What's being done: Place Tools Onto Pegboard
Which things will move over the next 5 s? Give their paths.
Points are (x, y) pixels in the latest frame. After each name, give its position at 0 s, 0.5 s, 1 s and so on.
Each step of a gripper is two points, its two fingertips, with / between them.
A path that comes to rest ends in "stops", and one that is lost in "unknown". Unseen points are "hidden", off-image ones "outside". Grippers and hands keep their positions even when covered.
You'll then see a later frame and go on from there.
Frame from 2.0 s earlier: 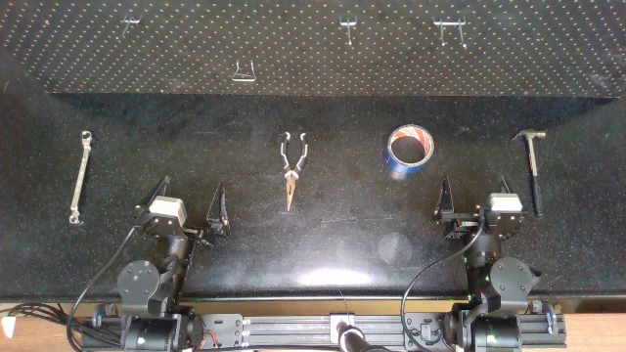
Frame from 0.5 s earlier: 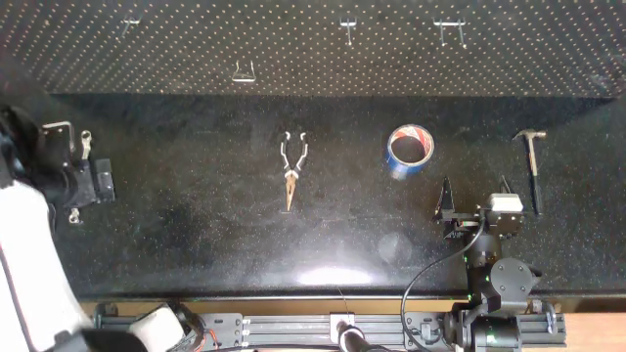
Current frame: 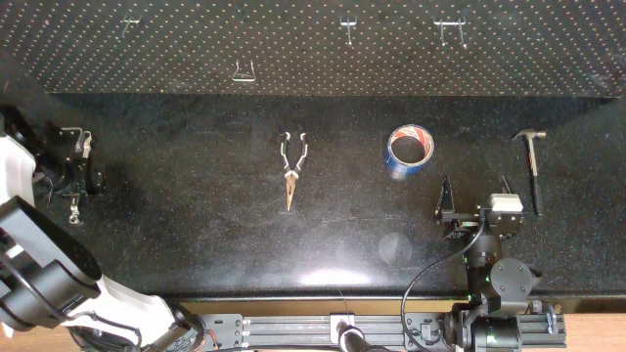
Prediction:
silver ring wrench: (80, 177) (80, 177) (89, 157) (98, 138) (110, 117) (123, 99) (125, 95) (126, 86) (130, 82) (137, 69) (149, 55)
robot's left gripper: (54, 188)/(102, 185) (67, 180)/(111, 177) (89, 178)/(90, 178) (93, 164)/(94, 164) (111, 108)/(111, 108) (125, 109)/(126, 109) (125, 91)/(126, 91) (127, 82)/(127, 82) (131, 78)/(131, 78) (118, 70)/(151, 67) (246, 185)/(295, 183)

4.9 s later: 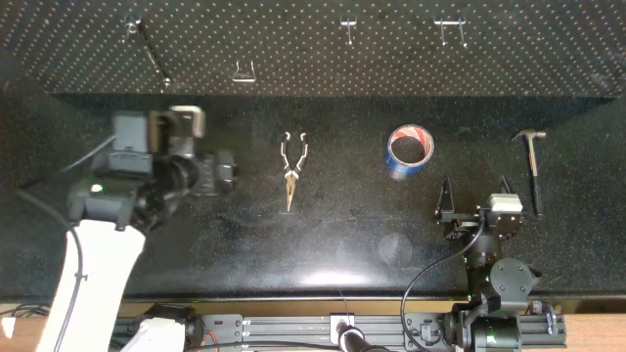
needle-nose pliers: (292, 168) (292, 168) (292, 168) (292, 168) (293, 168) (222, 108) (202, 67) (230, 65) (234, 63) (240, 66) (244, 67)
robot's left gripper: (189, 162)/(238, 161) (270, 160)/(316, 157) (270, 153)/(314, 151) (277, 154)/(312, 152) (285, 151)/(308, 149) (229, 98)/(261, 94) (199, 40)/(231, 36) (209, 38)/(239, 34) (212, 43)/(240, 39) (207, 52)/(259, 47) (148, 176)/(199, 175)

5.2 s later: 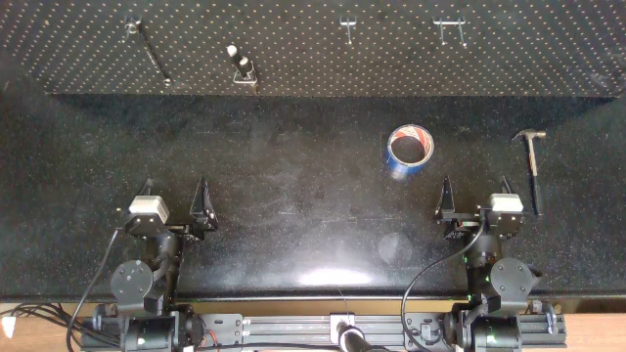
blue tape roll: (409, 150) (409, 150) (409, 150) (409, 150) (405, 137) (383, 91) (350, 35) (348, 27) (343, 37) stops
robot's right gripper: (445, 177)/(496, 177) (442, 176)/(491, 179) (370, 149)/(409, 149) (360, 150)/(398, 146) (380, 146)/(382, 146) (338, 92)/(340, 91) (327, 32)/(329, 33) (324, 20)/(325, 21) (310, 17)/(332, 23) (301, 26)/(319, 32) (412, 138)/(443, 157)

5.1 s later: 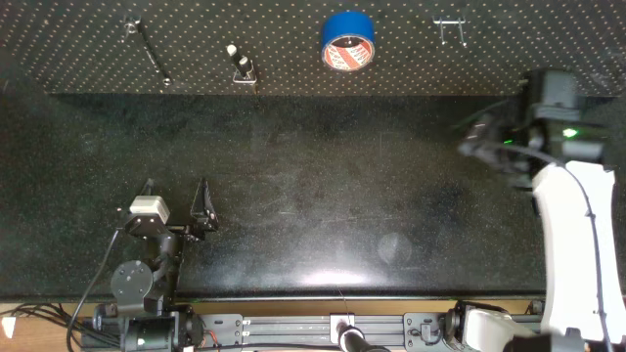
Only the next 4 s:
claw hammer with black grip: (532, 167) (532, 167) (532, 167) (534, 150) (503, 97) (449, 56) (440, 51) (443, 50) (445, 49)
robot's right gripper: (485, 135)/(527, 165) (504, 179)/(550, 181) (513, 191)/(558, 195) (536, 189)/(538, 189) (470, 105)/(472, 105) (431, 85)/(433, 85) (424, 90)/(470, 89) (430, 177)/(482, 167) (425, 183)/(474, 174)

